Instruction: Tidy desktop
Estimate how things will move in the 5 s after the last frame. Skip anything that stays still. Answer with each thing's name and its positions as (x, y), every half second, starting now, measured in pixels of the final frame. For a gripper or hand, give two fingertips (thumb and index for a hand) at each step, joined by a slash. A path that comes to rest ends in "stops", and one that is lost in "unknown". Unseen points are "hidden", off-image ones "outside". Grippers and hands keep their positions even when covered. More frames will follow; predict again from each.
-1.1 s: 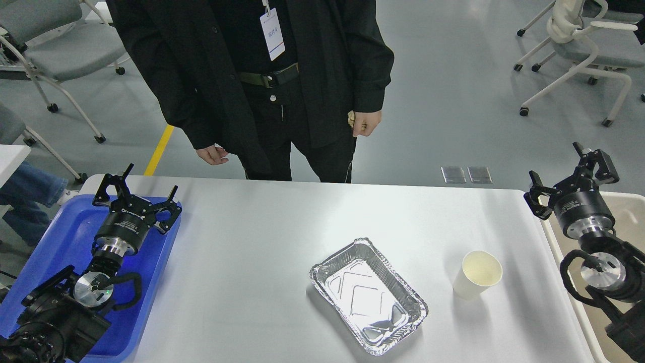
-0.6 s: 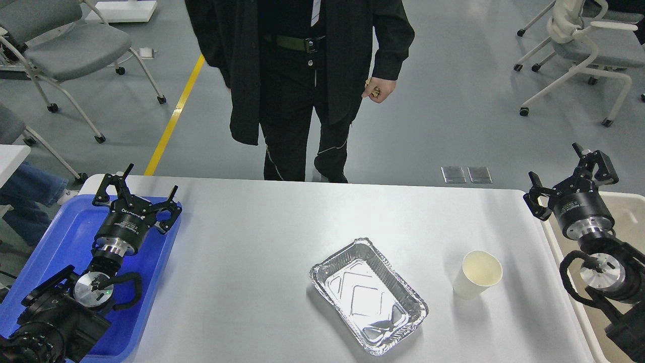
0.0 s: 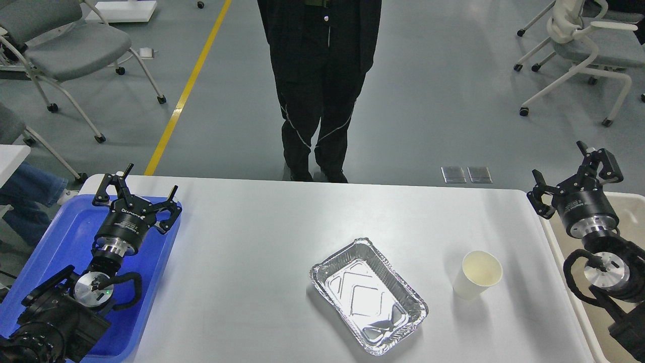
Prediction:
white paper cup: (477, 274) (477, 274) (477, 274) (477, 274) (477, 274) (477, 274) (477, 274) (477, 274) (477, 274) (472, 269) (463, 247)
hand on the right: outside outside outside outside (353, 7)/(350, 17) (404, 11)/(398, 26) (446, 7)/(440, 19) (497, 4)/(495, 9) (538, 17)/(535, 26) (563, 13)/(561, 22) (567, 9)/(565, 16)
robot's right gripper: (585, 141)/(542, 166) (596, 142)/(553, 167) (626, 123)/(579, 151) (592, 92)/(570, 130) (548, 110)/(563, 140) (493, 174)/(523, 182) (465, 236)/(494, 236) (471, 254)/(502, 254) (476, 261)/(476, 261) (474, 261)/(474, 261) (467, 243)/(467, 243)

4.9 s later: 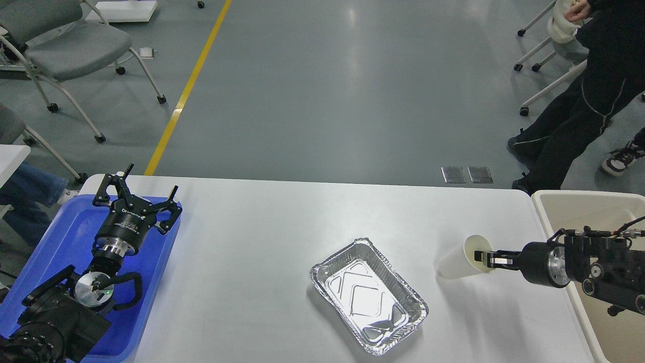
white paper cup: (466, 257) (449, 192) (495, 96) (643, 78) hidden hidden (629, 263) hidden hidden hidden hidden
robot's right gripper: (470, 250)/(470, 250) (451, 186)/(451, 186) (504, 93)/(504, 93) outside outside outside (643, 260)/outside (642, 245)/outside outside outside/(639, 82) (630, 73)/(579, 107)

